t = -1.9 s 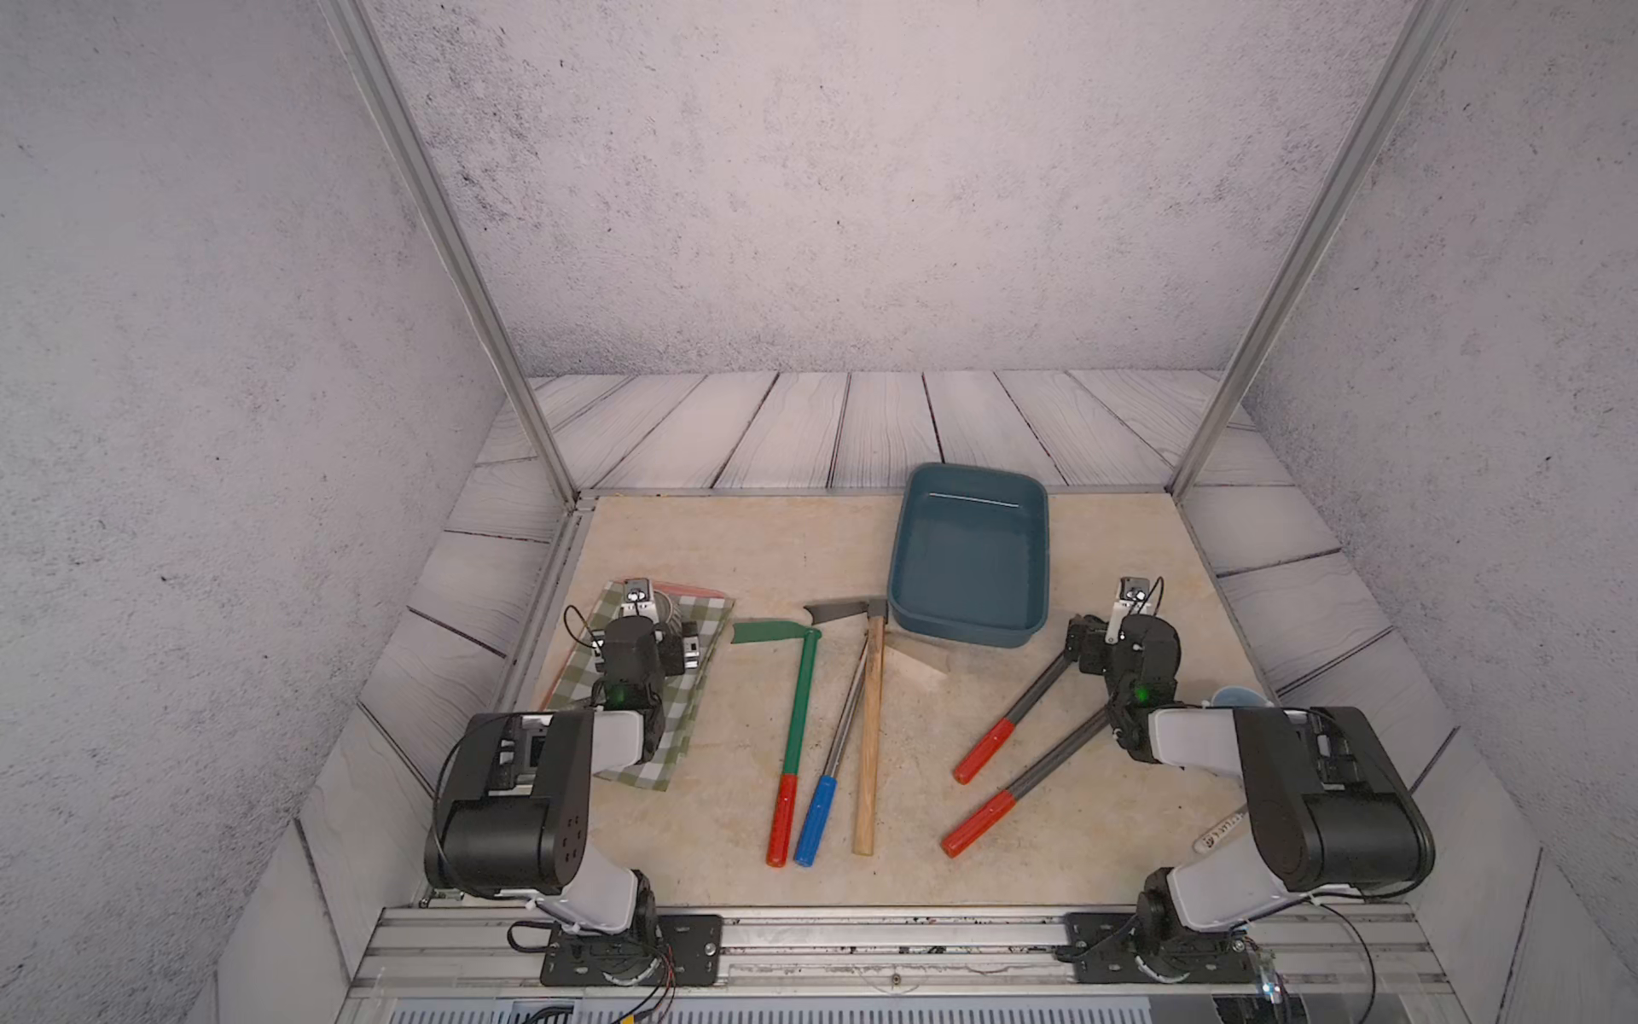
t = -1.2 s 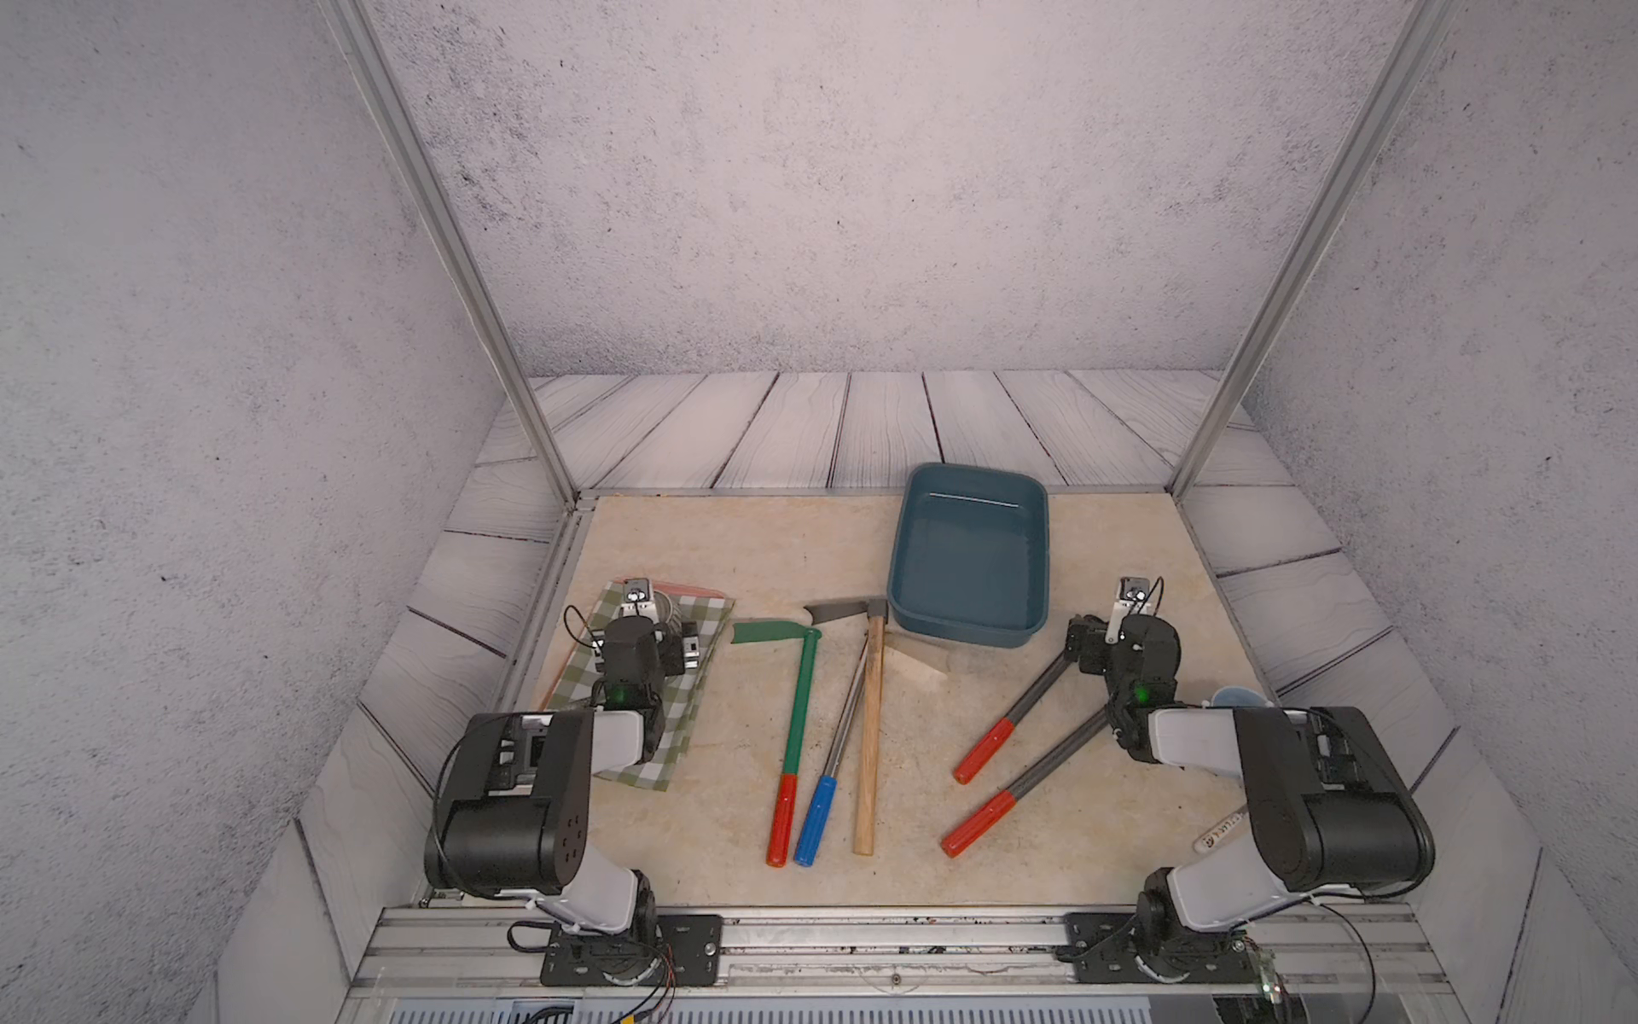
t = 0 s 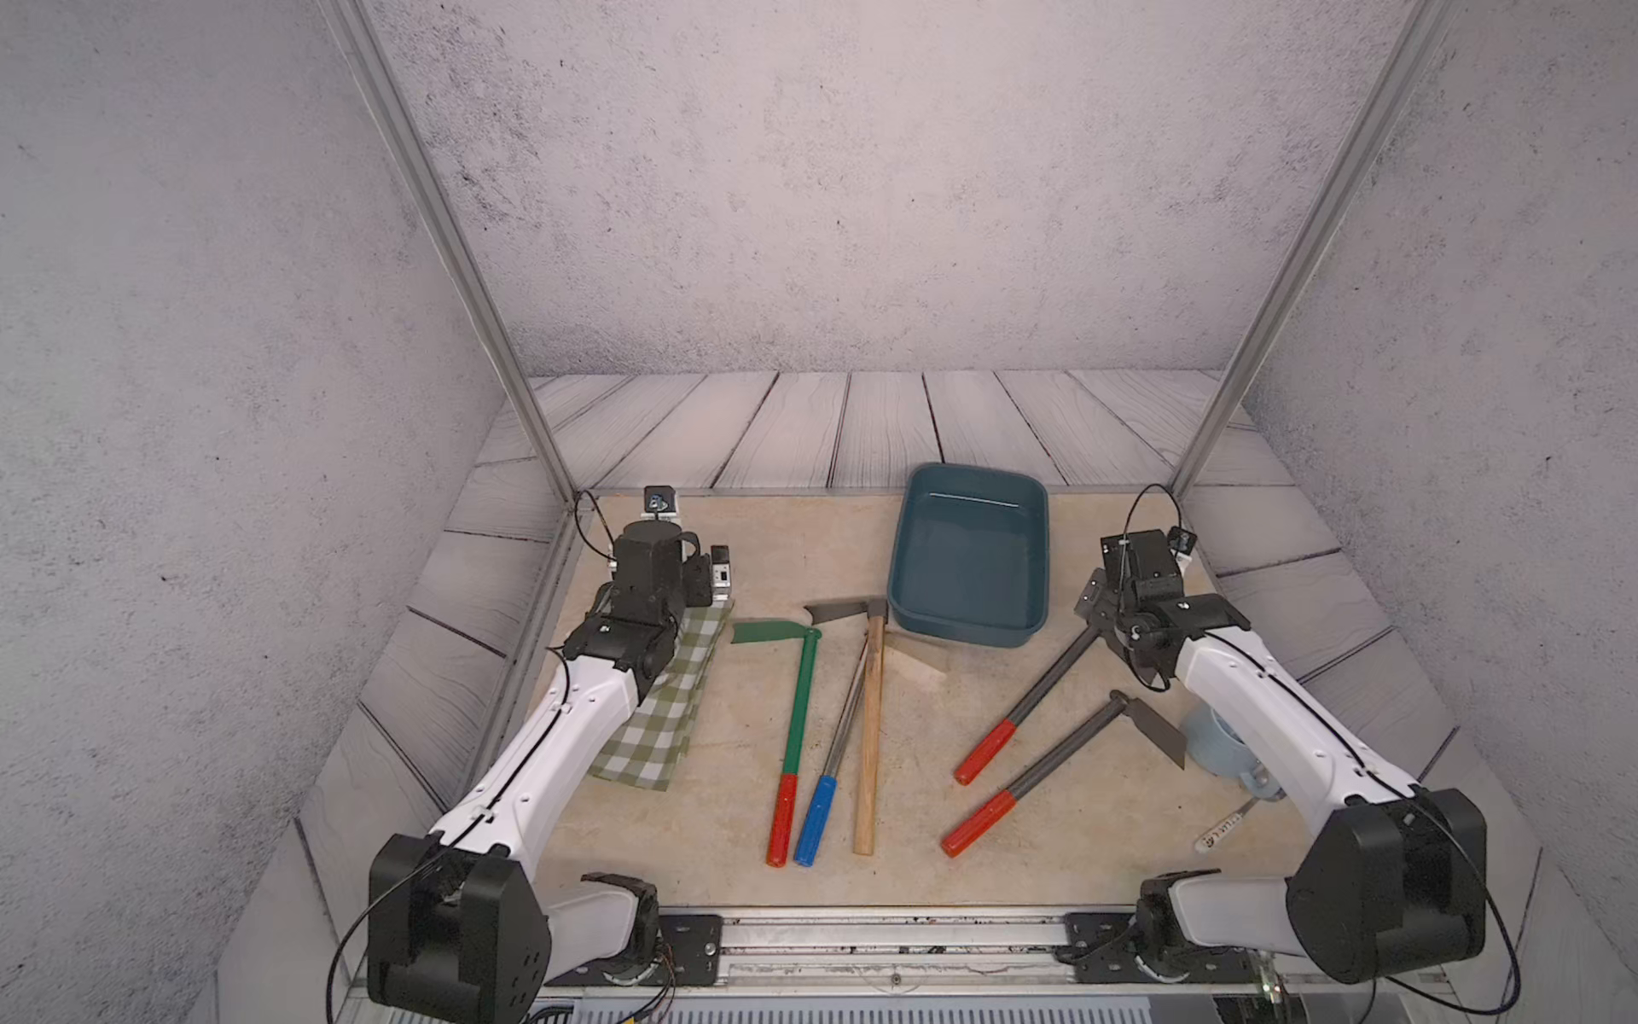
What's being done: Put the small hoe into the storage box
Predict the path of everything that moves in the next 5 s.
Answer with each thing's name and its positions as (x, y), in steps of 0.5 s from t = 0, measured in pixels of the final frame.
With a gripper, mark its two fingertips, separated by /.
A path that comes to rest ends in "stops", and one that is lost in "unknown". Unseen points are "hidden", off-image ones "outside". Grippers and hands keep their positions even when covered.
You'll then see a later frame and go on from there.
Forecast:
dark hoe with red grip: (1055, 763) (1055, 763) (1055, 763) (1055, 763) (1055, 763) (1057, 762) (1068, 755) (1069, 721) (1050, 666) (1032, 611) (1013, 571)
robot's left gripper: (643, 554)/(715, 551) (647, 566)/(718, 561) (652, 564)/(723, 559) (656, 565)/(726, 560) (654, 565)/(724, 560) (649, 566)/(718, 558) (650, 566)/(719, 558) (654, 567)/(723, 560) (659, 570)/(727, 564) stops
robot's right gripper: (1102, 595)/(1170, 627) (1110, 675)/(1161, 718) (1090, 715)/(1133, 754) (1073, 728)/(1112, 763) (1067, 727)/(1100, 757) (1075, 735)/(1089, 747) (1087, 724)/(1100, 734) (1083, 673)/(1098, 680) (1060, 604)/(1076, 609) (1024, 548)/(1039, 550) (1001, 517)/(1015, 519)

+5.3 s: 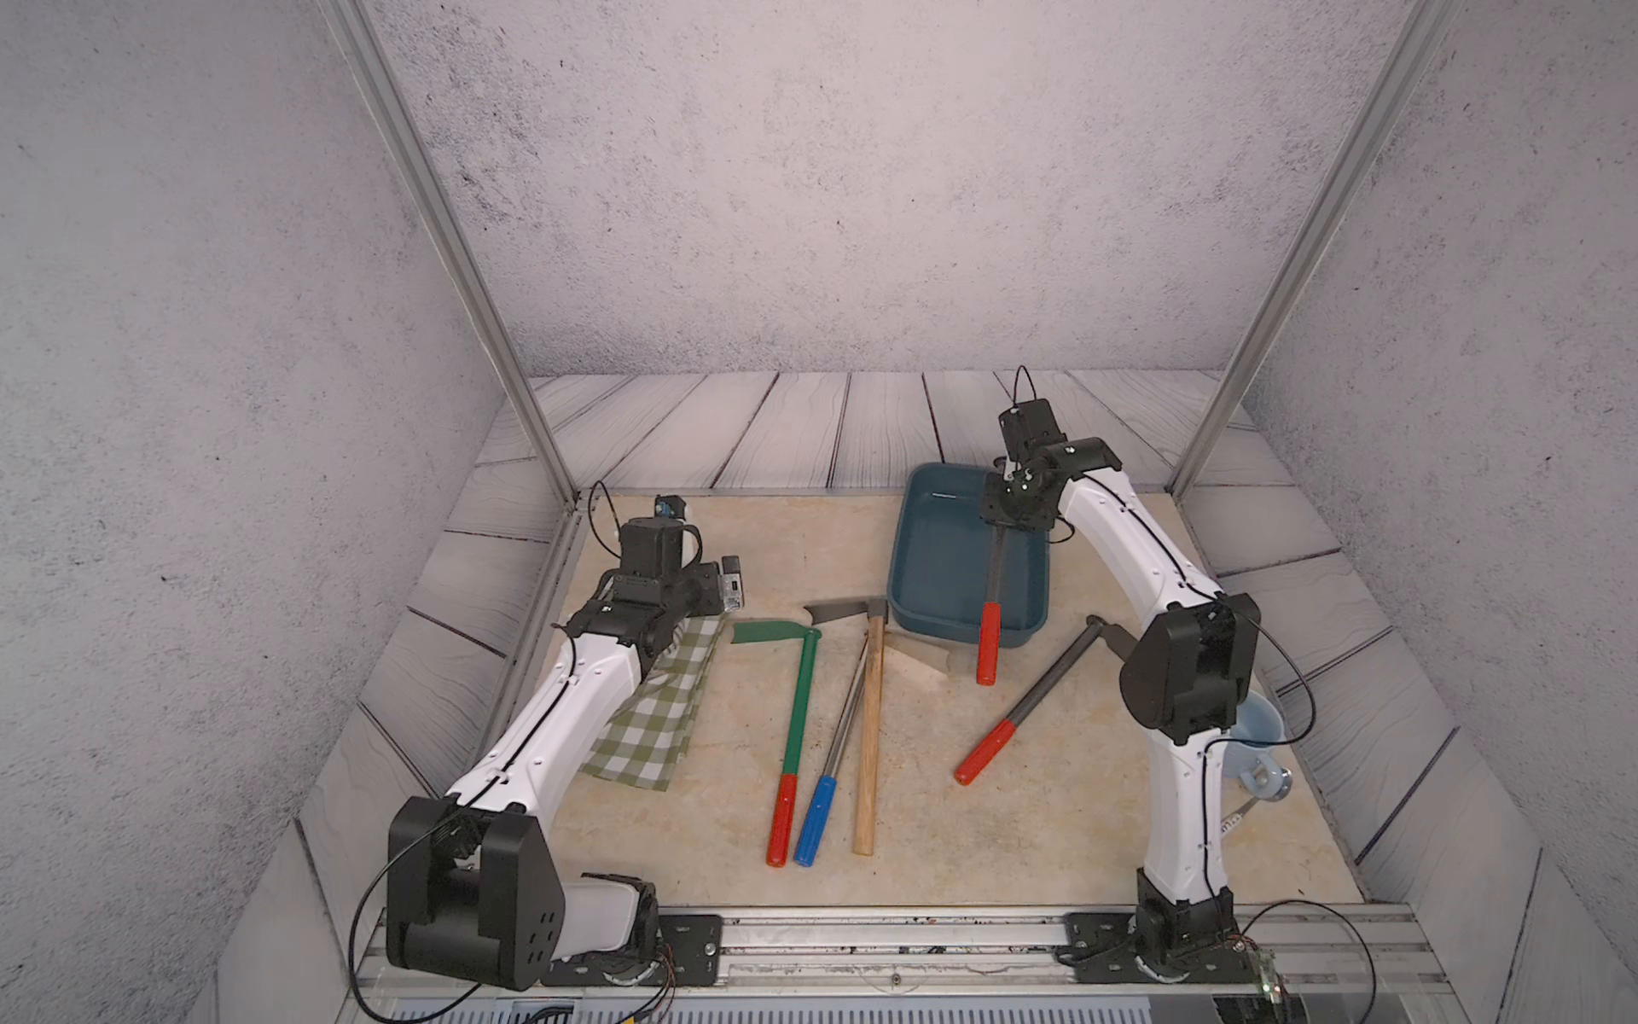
robot's right gripper: (989, 513)/(1002, 516) (973, 527)/(985, 530) (966, 544)/(978, 545) (962, 558)/(974, 559) (964, 560)/(976, 561) (965, 563)/(979, 563) (958, 564)/(995, 564) (963, 561)/(1006, 558) (979, 598)/(1016, 595) (981, 603)/(1009, 600) (985, 609)/(998, 607)

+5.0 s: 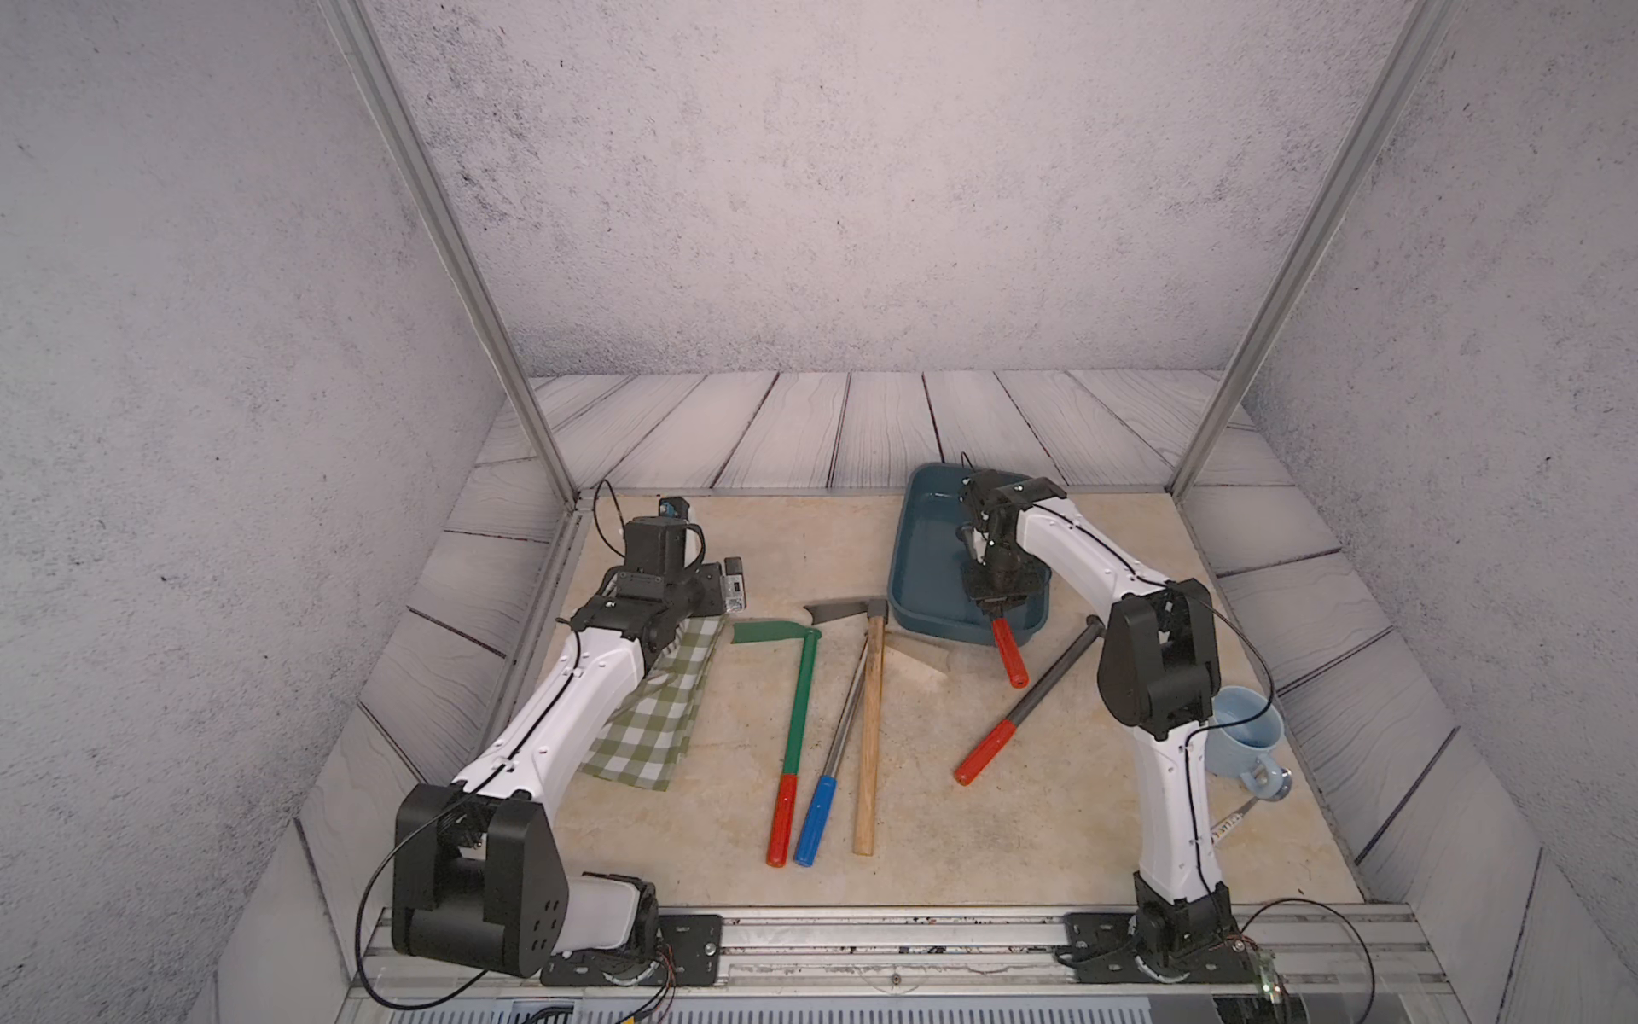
dark hoe with red grip: (993, 586) (989, 563) (980, 552) stops
robot's right gripper: (985, 609)/(998, 607) (986, 583)/(999, 579) (971, 572)/(983, 568) (972, 566)/(983, 561) (961, 573)/(997, 559) (985, 533)/(1028, 527) (1031, 595)/(1071, 605) (1046, 641)/(1081, 655) (1046, 662)/(1072, 676) (1041, 674)/(1063, 686) (1044, 678)/(1058, 686)

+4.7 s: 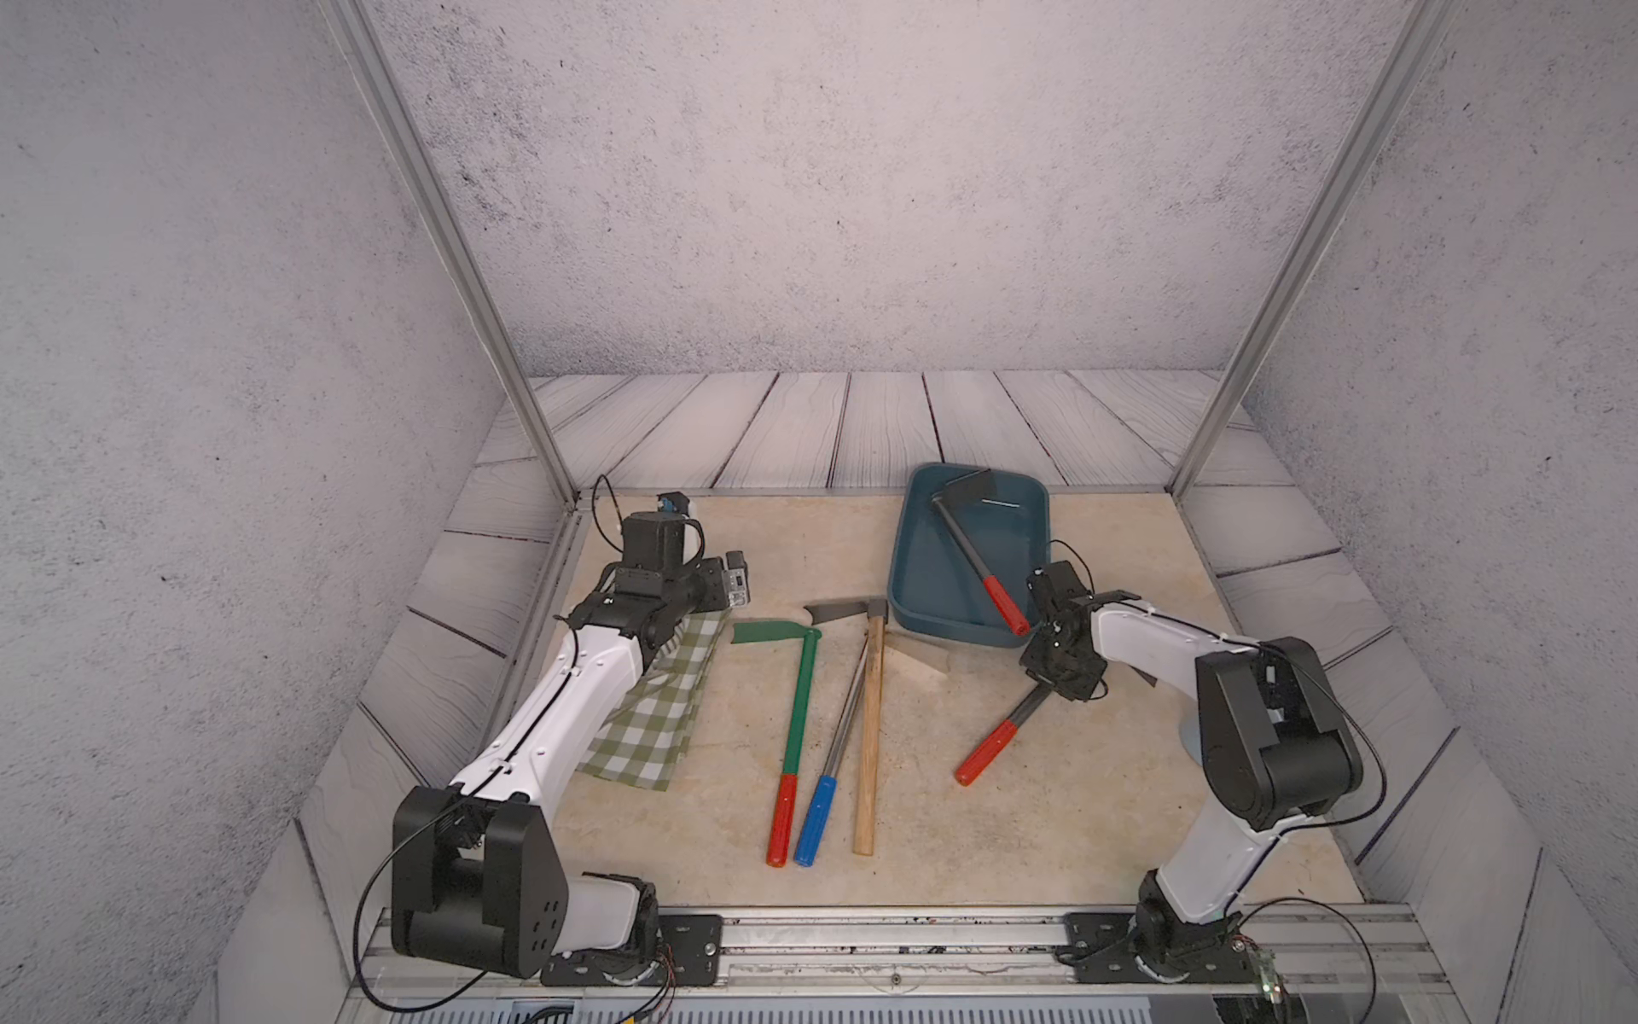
dark hoe with red grip: (1049, 689) (1055, 696) (1065, 681) (1075, 635) (1070, 591) (1045, 562) (1026, 545) (1012, 548) (997, 545) (988, 548) (982, 550)
robot's left gripper: (681, 577)/(744, 569) (681, 577)/(744, 569) (681, 577)/(744, 569) (681, 577)/(744, 569) (684, 578)/(747, 571) (726, 577)/(780, 575) (782, 605)/(832, 612) (808, 624)/(856, 633) (832, 638)/(878, 652) stops
robot's right gripper: (1043, 677)/(1060, 687) (1045, 678)/(1058, 686) (1058, 662)/(1072, 668) (1069, 609)/(1085, 614) (1060, 561)/(1076, 564) (1027, 535)/(1041, 536) (1001, 527)/(1015, 527) (981, 534)/(994, 532) (969, 530)/(981, 529) (964, 532)/(976, 531) (956, 543)/(969, 542)

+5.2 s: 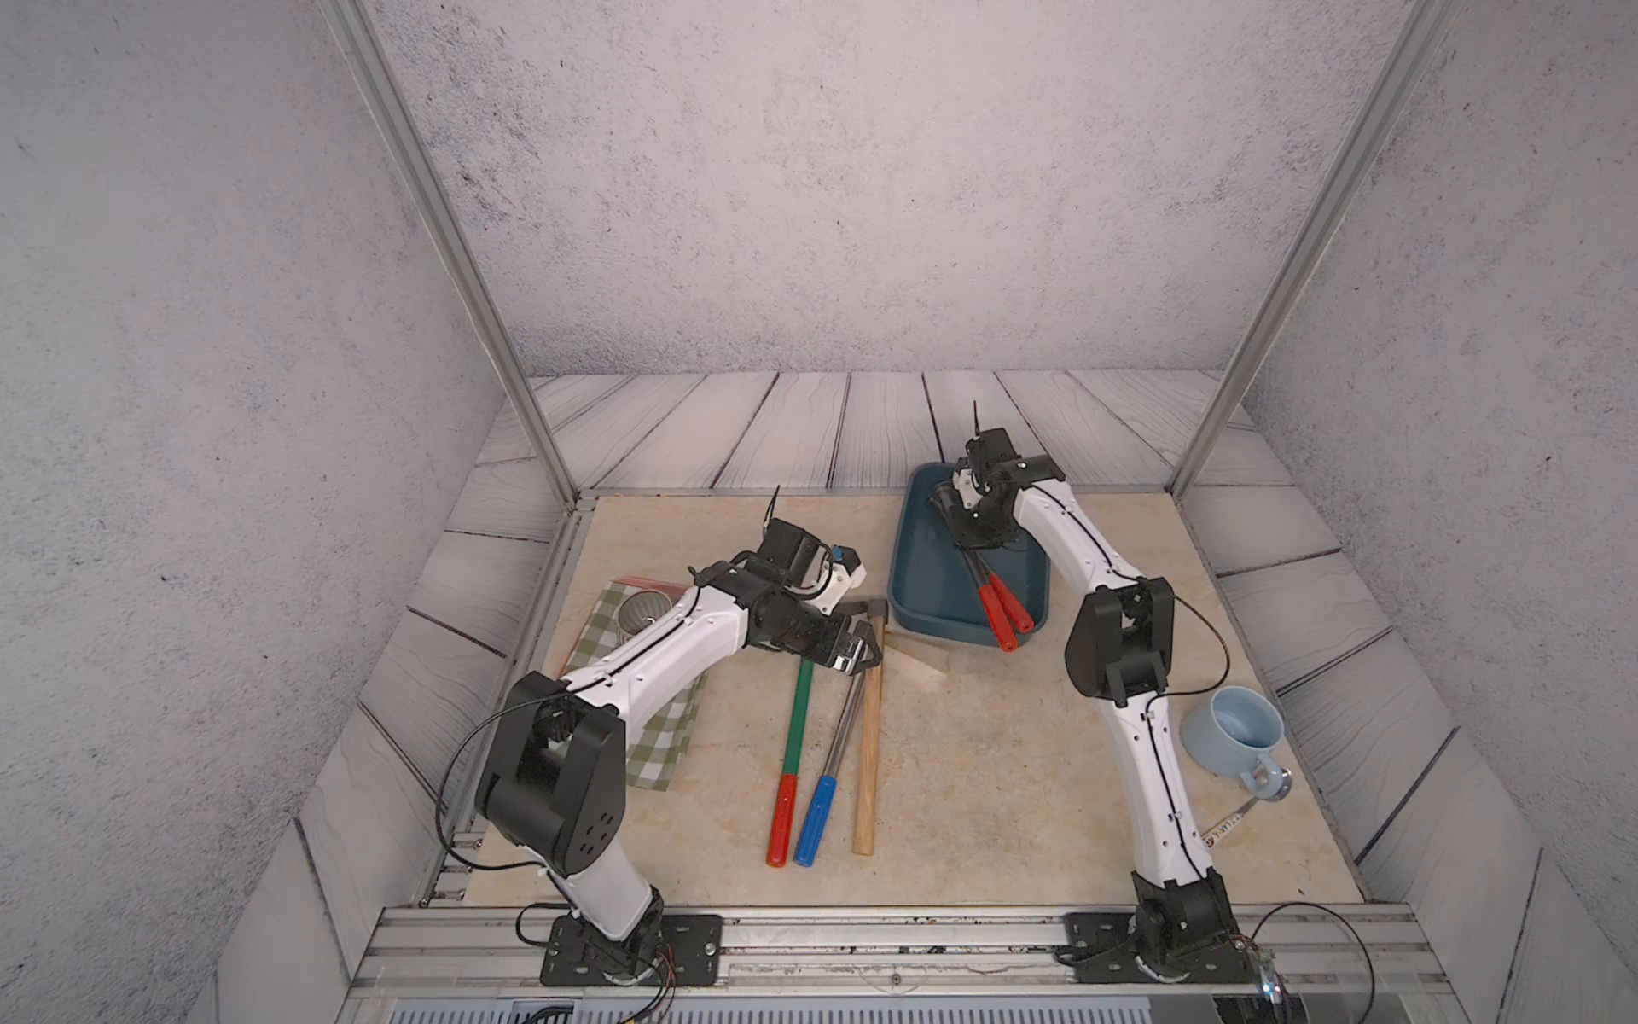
robot's left gripper: (834, 645)/(880, 661) (834, 645)/(880, 662) (831, 642)/(876, 662) (841, 651)/(890, 675) (851, 678)/(903, 692) (857, 701)/(900, 710) (865, 708)/(904, 715) (870, 713)/(901, 719) (873, 715)/(898, 719) (871, 721)/(887, 723) (867, 707)/(883, 710)
robot's right gripper: (951, 543)/(962, 542) (939, 535)/(974, 532) (950, 487)/(988, 485) (981, 558)/(1021, 562) (1012, 606)/(1054, 611) (1017, 633)/(1059, 639) (1001, 638)/(1042, 643) (983, 664)/(1018, 668) (984, 677)/(1019, 681) stops

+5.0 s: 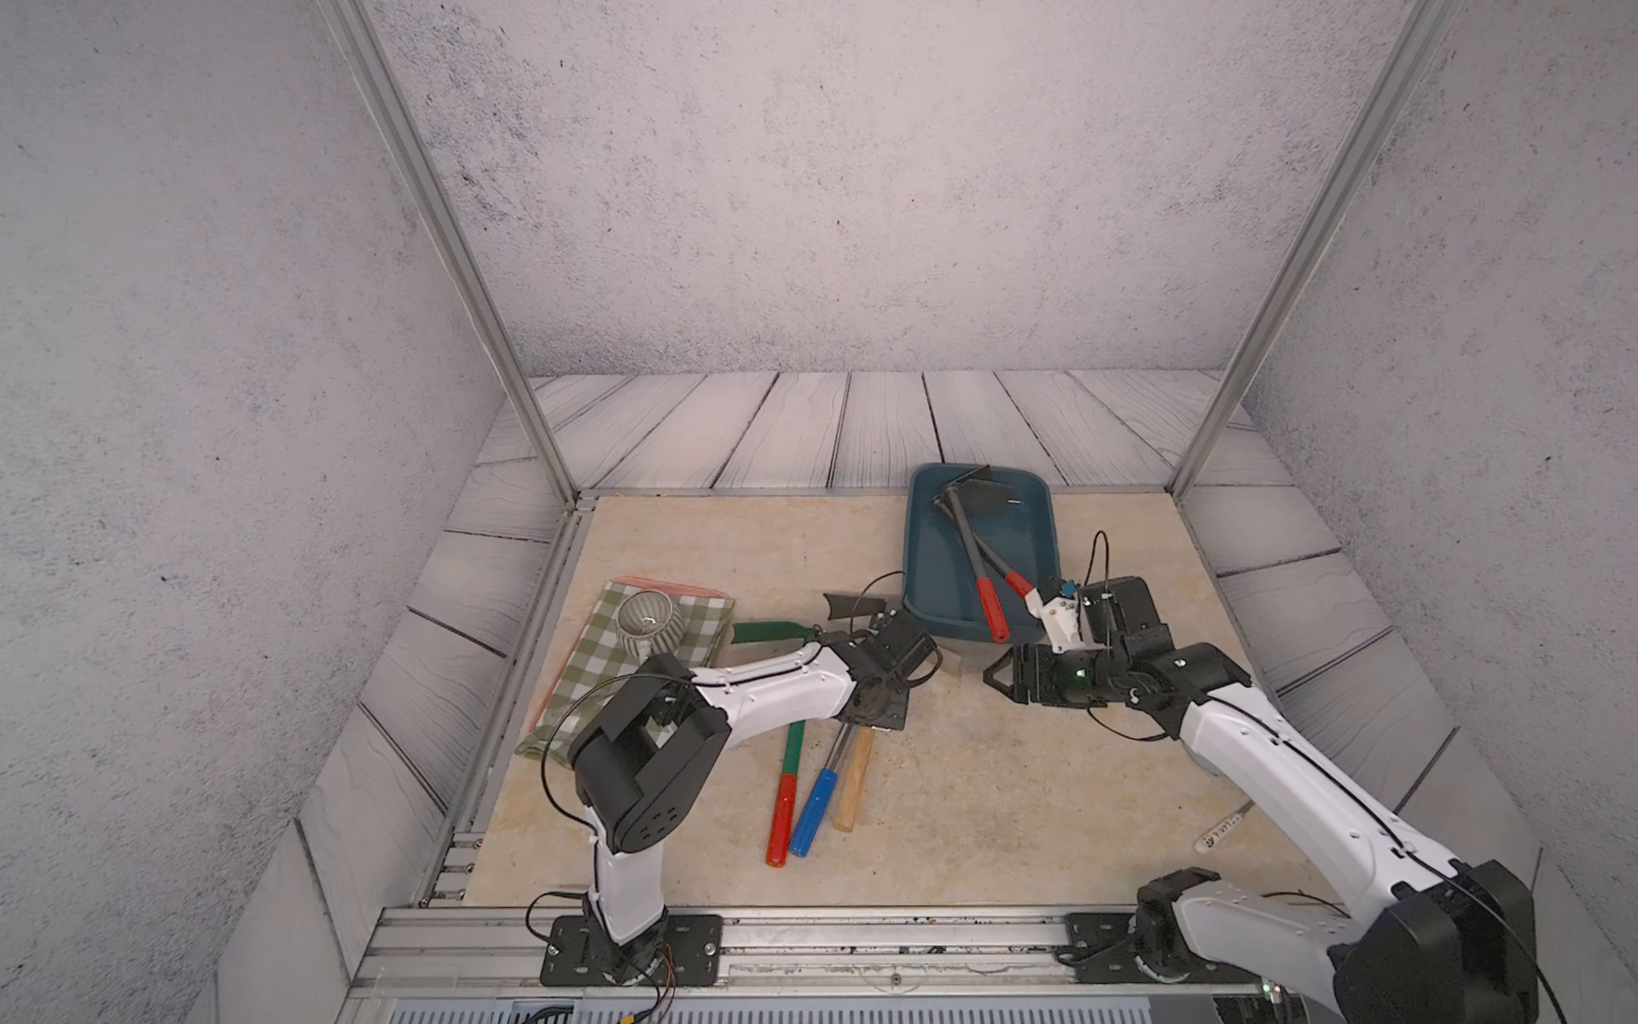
wooden-handled hoe: (868, 699) (857, 686) (855, 653) (873, 596) (900, 578) (924, 563) (937, 552) (948, 555) (950, 556) (967, 563) (965, 563)
robot's left gripper: (867, 707)/(883, 710) (856, 694)/(872, 698) (857, 659)/(874, 664) (877, 603)/(894, 608) (900, 589)/(916, 595) (925, 572)/(940, 578) (942, 558)/(955, 563) (951, 564)/(964, 569) (950, 564)/(963, 569) (966, 572)/(978, 579) (963, 568)/(981, 578)
robot's right gripper: (985, 677)/(1020, 681) (984, 677)/(1019, 681) (992, 673)/(1029, 678) (1010, 664)/(1049, 672) (1011, 668)/(1049, 678) (1016, 668)/(1053, 678) (1019, 674)/(1057, 684) (1021, 678)/(1059, 688) stops

